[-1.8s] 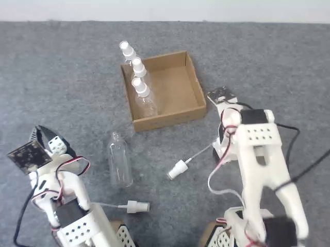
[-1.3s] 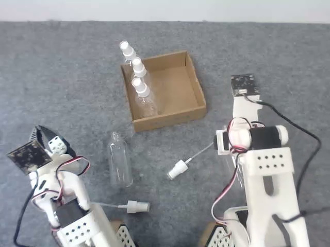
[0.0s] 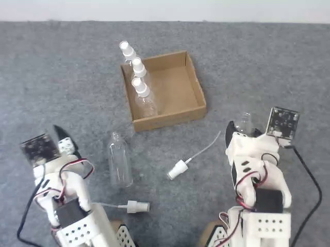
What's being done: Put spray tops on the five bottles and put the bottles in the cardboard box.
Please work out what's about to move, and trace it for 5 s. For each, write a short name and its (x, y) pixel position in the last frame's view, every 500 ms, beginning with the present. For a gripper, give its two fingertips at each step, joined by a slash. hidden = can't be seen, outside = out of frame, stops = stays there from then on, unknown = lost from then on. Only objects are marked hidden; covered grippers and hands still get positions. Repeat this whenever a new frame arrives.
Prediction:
clear plastic bottle: (244, 139) (251, 137) (256, 137) (261, 137) (266, 137) (270, 137) (274, 137) (275, 137) (275, 137) (274, 138) (272, 137)
white spray top with tube: (130, 206) (130, 206) (130, 206) (130, 206) (130, 206) (130, 206) (130, 205) (131, 202) (134, 189) (136, 175) hidden
left gripper: (46, 131)/(54, 125) (74, 134)/(82, 128) (93, 149)/(99, 151) (112, 165)/(116, 174) (126, 178)/(128, 192) (133, 187)/(134, 201) (139, 196)/(139, 209) (142, 199)/(142, 207) (146, 186)/(146, 194) (140, 158)/(142, 166) (130, 136)/(138, 142)
right gripper: (231, 121)/(257, 129) (240, 119)/(265, 128) (247, 118)/(271, 129) (254, 118)/(278, 129) (260, 118)/(283, 130) (265, 118)/(287, 130) (269, 118)/(292, 131) (270, 118)/(292, 131) (270, 118)/(292, 131) (270, 118)/(292, 132) (267, 118)/(289, 131)

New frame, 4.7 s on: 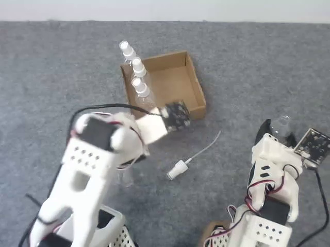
clear plastic bottle: (274, 138) (271, 136) (253, 135) (233, 134) (202, 138) (176, 140) (172, 141) (167, 143) (162, 147) stops
white spray top with tube: hidden hidden hidden (116, 118) (108, 111) (103, 107) (106, 111) (108, 116) (105, 122) (107, 123) (115, 127)
left gripper: (131, 146)/(136, 153) (129, 129)/(139, 134) (121, 117)/(136, 122) (112, 105)/(130, 110) (99, 98)/(119, 101) (90, 92)/(110, 95) (94, 96)/(113, 99) (96, 102)/(115, 104) (92, 111)/(111, 114) (95, 111)/(113, 115) (105, 114)/(124, 119)
right gripper: (269, 119)/(292, 132) (265, 118)/(287, 131) (243, 117)/(267, 126) (219, 119)/(244, 122) (185, 129)/(207, 122) (156, 137)/(176, 121) (152, 137)/(171, 122) (146, 142)/(165, 125) (142, 147)/(159, 129) stops

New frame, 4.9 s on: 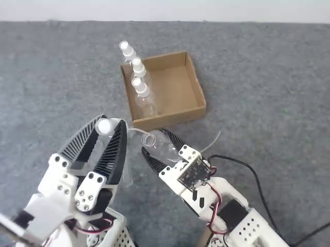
clear plastic bottle: (162, 147) (164, 145) (165, 144) (167, 142) (168, 140) (169, 138) (169, 138) (169, 138) (169, 138) (169, 139) (171, 141)
white spray top with tube: (114, 127) (119, 128) (124, 128) (133, 128) (143, 129) (154, 130) (154, 130) (152, 129) (151, 130) (150, 132) (152, 135)
left gripper: (104, 114)/(123, 119) (109, 114)/(127, 119) (114, 114)/(132, 119) (124, 114)/(140, 120) (136, 113)/(151, 120) (148, 113)/(162, 120) (146, 111)/(162, 118) (141, 108)/(160, 114) (143, 109)/(157, 114) (146, 110)/(156, 115) (149, 112)/(166, 121)
right gripper: (142, 147)/(160, 129) (144, 145)/(162, 127) (145, 143)/(164, 126) (147, 144)/(165, 124) (149, 146)/(166, 122) (151, 148)/(167, 120) (151, 147)/(166, 120) (150, 146)/(166, 120) (150, 146)/(166, 121) stops

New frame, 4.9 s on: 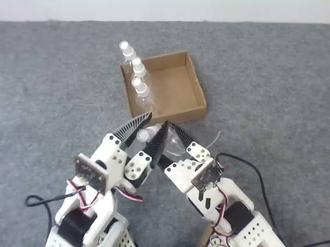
clear plastic bottle: (171, 140) (171, 144) (170, 145) (170, 145) (170, 145) (167, 141) (164, 141) (165, 146) (166, 147) (166, 147) (168, 149)
white spray top with tube: (153, 135) (150, 137) (151, 137) (151, 138) (154, 137) (167, 143) (166, 148) (166, 150) (166, 150) (166, 149) (166, 147)
left gripper: (152, 112)/(168, 121) (138, 113)/(159, 123) (118, 108)/(139, 113) (98, 103)/(119, 102) (120, 108)/(140, 109) (139, 114)/(157, 119) (133, 112)/(153, 117) (122, 112)/(143, 116) (134, 122)/(154, 129) (151, 134)/(169, 146) (150, 131)/(169, 143)
right gripper: (152, 148)/(168, 122) (151, 149)/(167, 125) (150, 147)/(167, 126) (149, 145)/(167, 126) (148, 144)/(167, 127) (151, 147)/(168, 126) (150, 146)/(168, 128) (152, 148)/(170, 133) stops

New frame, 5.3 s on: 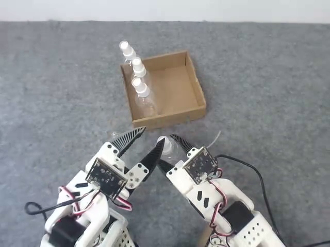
clear plastic bottle: (171, 150) (167, 148) (173, 143) (177, 140) (180, 138) (185, 125) (189, 103) (184, 76) (177, 64) (178, 63) (178, 62)
white spray top with tube: (166, 146) (165, 148) (172, 143) (176, 139) (179, 137) (187, 128) (192, 108) (184, 73) (176, 54) (178, 51) (179, 48)
left gripper: (146, 127)/(165, 138) (141, 128)/(161, 139) (107, 121)/(128, 125) (81, 118)/(95, 117) (71, 120)/(74, 119) (68, 120)/(71, 120) (66, 119)/(69, 119) stops
right gripper: (154, 154)/(171, 135) (153, 153)/(170, 134) (160, 145)/(178, 130) (164, 140)/(182, 127) (167, 138)/(186, 125) (171, 125)/(192, 112) (173, 101)/(198, 88) (169, 72)/(193, 61) (163, 58)/(188, 53) (166, 54)/(189, 52) (167, 52)/(189, 51)

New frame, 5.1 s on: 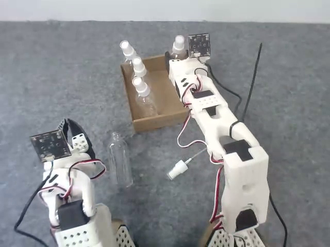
white spray top with tube: (179, 48) (179, 47) (182, 41) (182, 42) (182, 44) stops
left gripper: (65, 119)/(68, 118) (65, 119)/(68, 118) (65, 119)/(68, 118) (65, 119)/(68, 118) (65, 119)/(68, 118) (63, 119)/(66, 119) (57, 122)/(61, 120) (32, 132)/(40, 126) (21, 136)/(33, 125) stops
right gripper: (167, 51)/(189, 50) (167, 51)/(190, 50) (169, 56)/(194, 55) (170, 59)/(195, 57) (173, 64)/(197, 62) (177, 71)/(202, 69) (173, 87)/(198, 83) (138, 133)/(160, 121) (116, 160)/(137, 144) (111, 165)/(131, 151) (110, 166)/(131, 153)

